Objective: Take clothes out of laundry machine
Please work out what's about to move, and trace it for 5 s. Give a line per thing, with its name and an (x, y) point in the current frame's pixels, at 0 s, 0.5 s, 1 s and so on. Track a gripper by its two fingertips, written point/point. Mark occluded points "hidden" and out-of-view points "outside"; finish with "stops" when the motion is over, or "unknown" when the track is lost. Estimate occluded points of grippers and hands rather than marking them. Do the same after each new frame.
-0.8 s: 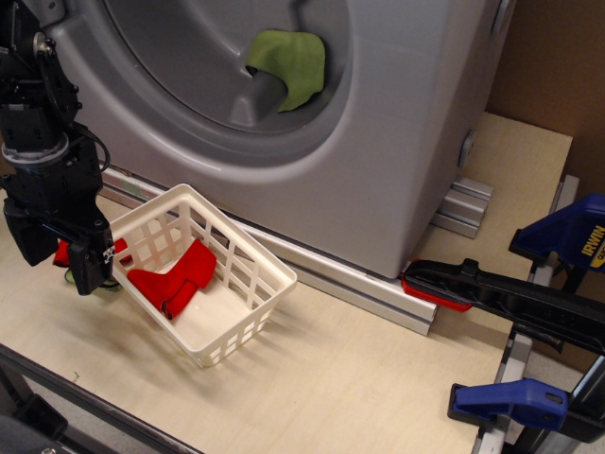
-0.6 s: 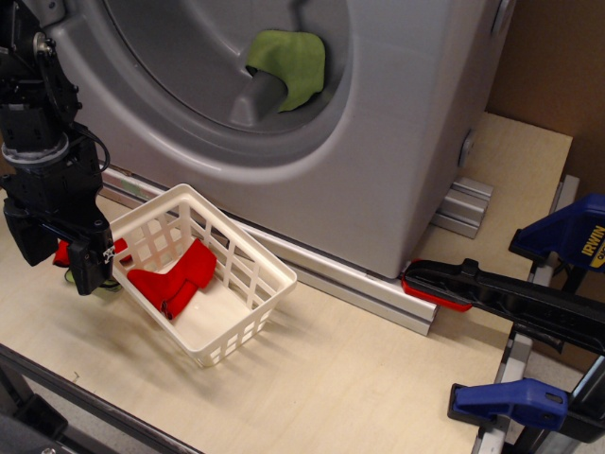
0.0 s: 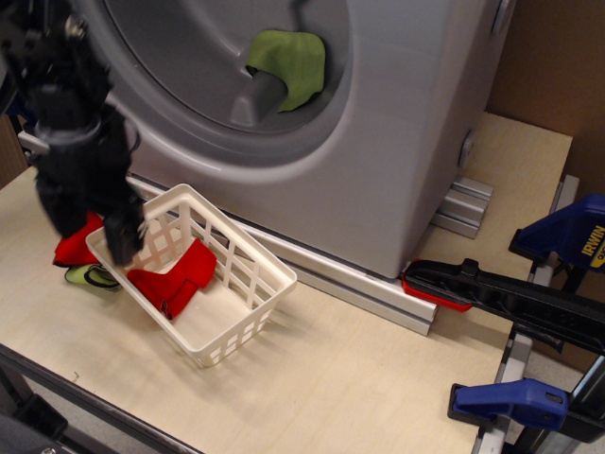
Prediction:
green cloth with black trim: (288, 66) (288, 66) (288, 66) (288, 66) (288, 69) (286, 75) (284, 78) (281, 82) (279, 85) (273, 92) (237, 120)
black robot gripper: (69, 234)/(123, 263) (114, 141)/(167, 173) (161, 57)/(211, 92) (200, 44)/(246, 76) (228, 44)/(271, 72) (239, 61)/(280, 84) (245, 69)/(287, 93) (247, 79)/(291, 102) (237, 91)/(268, 107) (228, 97)/(242, 103) (192, 123)/(202, 126)

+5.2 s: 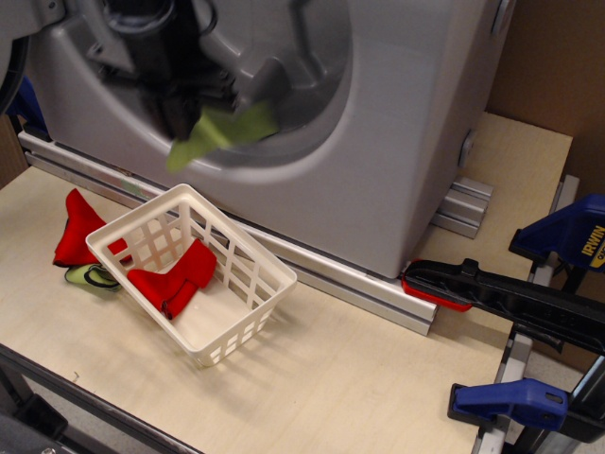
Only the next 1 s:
green cloth with black trim: (220, 133) (201, 244) (206, 292)
black robot gripper: (174, 136)/(184, 139) (185, 225)/(196, 227) (170, 234)/(200, 238)

